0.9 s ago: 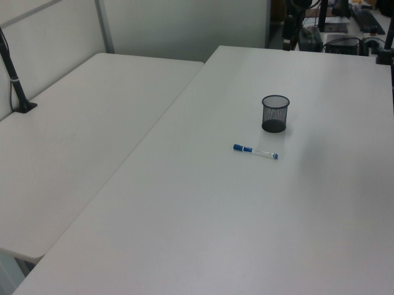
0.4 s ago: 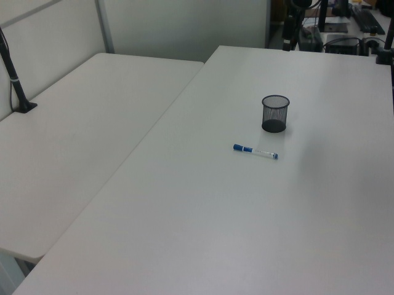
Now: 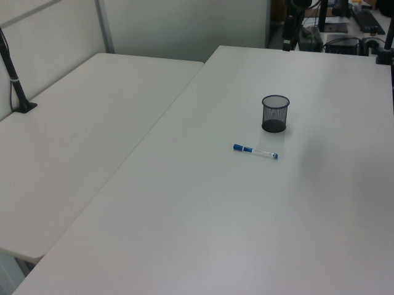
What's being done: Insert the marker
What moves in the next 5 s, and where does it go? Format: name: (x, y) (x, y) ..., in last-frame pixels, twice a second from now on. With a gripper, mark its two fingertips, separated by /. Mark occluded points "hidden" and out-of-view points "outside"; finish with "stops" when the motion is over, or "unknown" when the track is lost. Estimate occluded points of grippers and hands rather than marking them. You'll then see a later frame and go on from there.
blue and white marker: (255, 152) (255, 152) (255, 152) (255, 152) (255, 152) (255, 151) (250, 119) (267, 74) (269, 79) (268, 94) (270, 105)
gripper: (294, 38)/(287, 50) (293, 47)/(293, 60) (277, 91)/(275, 106) (259, 122)/(252, 137) (250, 136)/(243, 146) (247, 147)/(243, 152) (238, 123)/(236, 126) (260, 64)/(258, 66) (261, 70)/(260, 72) (254, 93)/(252, 95) (259, 83)/(251, 91)

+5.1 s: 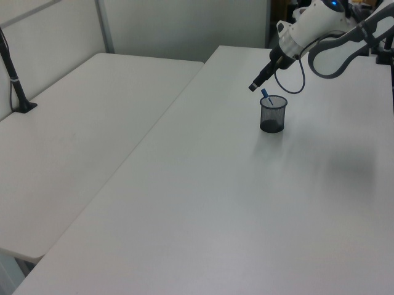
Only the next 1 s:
gripper: (261, 79)/(252, 89) (290, 53)/(279, 64) (312, 29)/(302, 39)

